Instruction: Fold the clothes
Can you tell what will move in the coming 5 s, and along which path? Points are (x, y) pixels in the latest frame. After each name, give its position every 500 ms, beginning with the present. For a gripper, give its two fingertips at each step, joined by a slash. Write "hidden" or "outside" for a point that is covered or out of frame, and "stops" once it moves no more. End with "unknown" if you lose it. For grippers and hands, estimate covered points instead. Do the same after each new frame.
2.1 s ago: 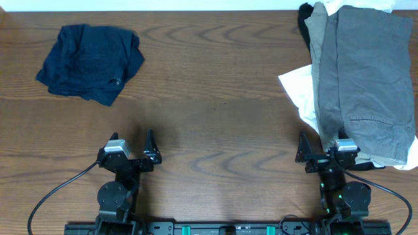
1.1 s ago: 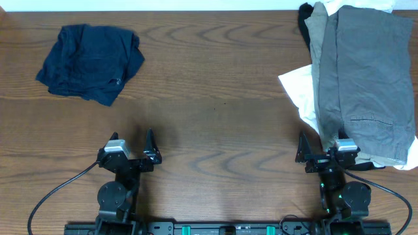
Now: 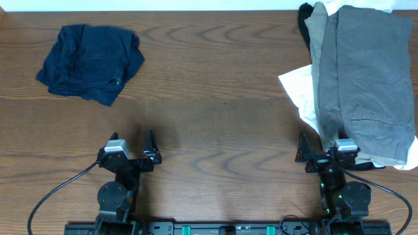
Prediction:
grey shorts: (368, 84) (368, 84) (368, 84) (368, 84) (368, 84) (368, 84) (368, 84) (368, 84) (354, 81) (322, 77) (267, 75)
robot's left gripper: (119, 135)/(152, 132) (119, 135)/(152, 132) (122, 134)/(154, 133) (121, 123)/(155, 120) (130, 85)/(163, 84) (139, 83)/(172, 83) (142, 87)/(173, 87) (144, 88)/(175, 88) (144, 85)/(172, 85) (123, 78)/(154, 76) (93, 93)/(124, 85)
robot's right gripper: (302, 132)/(337, 129) (302, 130)/(338, 126) (299, 130)/(333, 126) (305, 116)/(340, 116) (303, 73)/(339, 75) (333, 85)/(364, 90) (332, 101)/(349, 104) (347, 105)/(351, 106) (347, 97)/(347, 97) (261, 40)/(261, 40) (181, 83)/(181, 83)

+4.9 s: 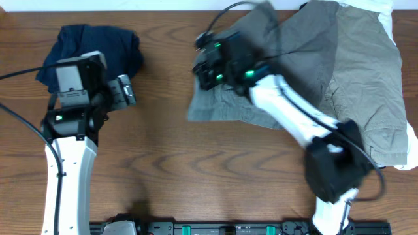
grey shorts: (274, 72) (236, 90) (234, 90) stops
khaki shorts: (358, 85) (358, 85) (358, 85) (358, 85) (360, 84) (362, 83) (364, 83) (367, 82) (371, 82) (374, 81) (375, 81)
white garment: (350, 86) (350, 86) (350, 86) (350, 86) (351, 86) (354, 85) (356, 85) (359, 84) (361, 83) stops
black garment: (347, 87) (347, 87) (347, 87) (347, 87) (349, 87) (351, 87) (354, 87) (357, 87) (362, 87) (366, 87) (367, 87)
robot's left gripper: (98, 91)/(129, 84) (89, 93)/(120, 84) (92, 92)/(123, 83) (120, 87)/(149, 82) (130, 83)/(159, 80) (130, 83)/(159, 80) (130, 83)/(159, 80) (130, 83)/(159, 80) (136, 63)/(167, 63) (144, 93)/(170, 92) (149, 133)/(174, 128)
robot's right gripper: (191, 72)/(191, 72) (149, 107)/(159, 99) (238, 65)/(268, 60) (294, 85)/(320, 89) (300, 88)/(324, 93) (306, 88)/(331, 96) (311, 91)/(336, 99) (331, 92)/(356, 102) (297, 57)/(325, 55) (273, 81)/(302, 78) (264, 117)/(290, 117)

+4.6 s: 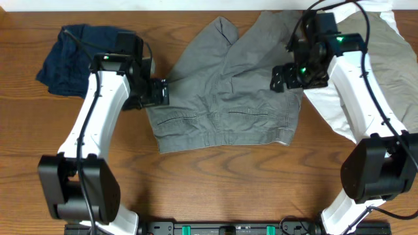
grey shorts: (233, 90) (233, 90) (233, 90) (233, 90) (233, 88) (232, 84) (228, 80) (228, 88) (228, 99) (228, 105) (227, 96)
robot's left gripper: (143, 104)/(169, 101) (149, 138)/(173, 133) (151, 143)/(174, 138) (155, 132)/(175, 128) (168, 132)/(169, 132) (157, 83)/(158, 83) (137, 64)/(138, 64) (122, 101)/(123, 101) (142, 84)/(143, 84) (164, 50)/(164, 50) (162, 36)/(189, 30)
robot's right gripper: (271, 88)/(300, 86) (264, 122)/(290, 124) (272, 127)/(298, 132) (269, 129)/(290, 134) (277, 128)/(278, 129) (294, 81)/(294, 81) (329, 58)/(329, 58) (379, 105)/(379, 105) (349, 85)/(349, 85) (304, 41)/(304, 41) (267, 24)/(293, 25)

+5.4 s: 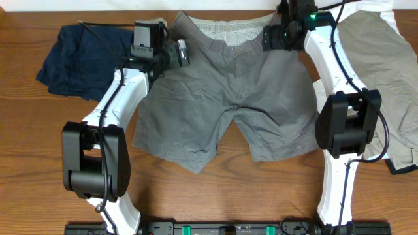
grey shorts: (227, 90) (227, 90) (228, 90) (231, 88) (241, 87) (246, 86) (246, 86) (246, 86) (245, 86) (227, 92) (213, 96)
robot's left gripper: (160, 57)/(187, 52) (156, 87)/(184, 84) (146, 87)/(173, 84) (146, 87)/(173, 84) (146, 80)/(173, 77) (144, 23)/(173, 23) (167, 31)/(192, 35) (180, 38)/(200, 43) (184, 47)/(189, 48) (156, 66)/(156, 66) (121, 52)/(144, 46)
robot's right gripper: (263, 45)/(289, 45) (270, 79)/(297, 81) (284, 87)/(305, 89) (297, 73)/(297, 73) (311, 68)/(323, 70) (284, 55)/(305, 55) (282, 55)/(304, 54) (282, 57)/(304, 57) (277, 58)/(298, 57) (275, 57)/(297, 57) (271, 73)/(295, 75)

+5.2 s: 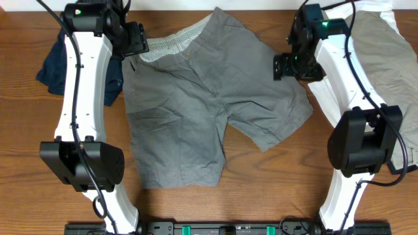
grey shorts: (208, 98) (208, 98) (217, 93) (244, 88) (244, 89) (244, 89) (244, 89) (243, 89) (239, 89) (235, 87) (235, 87)
robot's left gripper: (118, 51)/(142, 46) (117, 50)/(142, 46) (117, 45)/(142, 41) (136, 34)/(159, 33) (167, 63)/(184, 74) (166, 76)/(182, 88) (164, 78)/(182, 91) (169, 82)/(180, 90) (169, 77)/(173, 80) (164, 60)/(171, 64) (164, 59)/(177, 66)
robot's right gripper: (276, 80)/(304, 81) (298, 92)/(299, 92) (313, 56)/(313, 56) (322, 28)/(331, 28) (290, 46)/(317, 46) (278, 51)/(304, 49) (272, 53)/(298, 51) (272, 53)/(298, 51) (272, 53)/(298, 50) (271, 63)/(296, 62) (270, 65)/(296, 63)

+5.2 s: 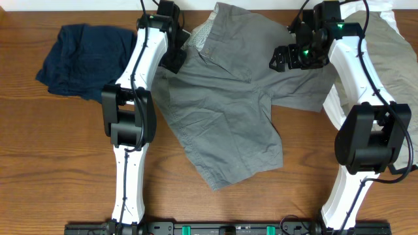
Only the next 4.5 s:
grey shorts: (235, 87) (230, 85) (225, 83) (218, 86) (219, 85) (226, 82) (238, 83) (250, 84) stops
robot's left gripper: (166, 62)/(178, 68) (173, 63)/(173, 64) (148, 45)/(150, 46) (126, 55)/(151, 59) (120, 45)/(148, 49) (120, 51)/(148, 54) (125, 56)/(153, 58) (129, 67)/(157, 70) (142, 70)/(167, 78) (152, 73)/(172, 85)
robot's right gripper: (270, 65)/(296, 63) (270, 65)/(296, 63) (268, 65)/(294, 64) (263, 83)/(290, 86) (262, 88)/(289, 91) (276, 60)/(303, 64) (296, 54)/(323, 58) (295, 40)/(325, 48) (282, 57)/(318, 61) (264, 62)/(300, 64)

